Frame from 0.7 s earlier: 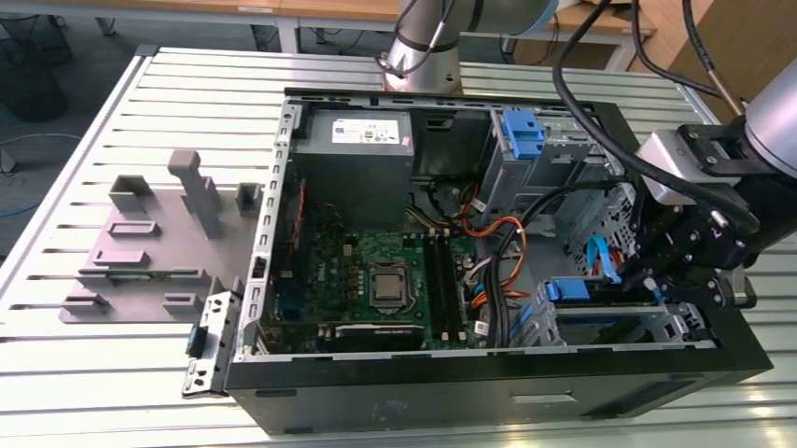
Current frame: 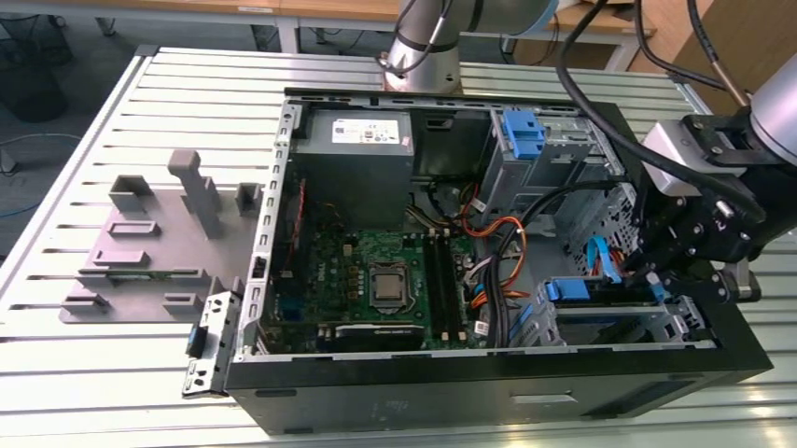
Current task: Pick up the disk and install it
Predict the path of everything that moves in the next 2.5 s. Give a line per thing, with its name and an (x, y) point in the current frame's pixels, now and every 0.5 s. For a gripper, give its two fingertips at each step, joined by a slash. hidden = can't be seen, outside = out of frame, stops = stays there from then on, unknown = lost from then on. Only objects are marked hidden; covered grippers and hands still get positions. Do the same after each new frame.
robot gripper: (623, 271)/(650, 277) (624, 265)/(653, 271) (626, 259)/(656, 265) (627, 252)/(659, 260) stops

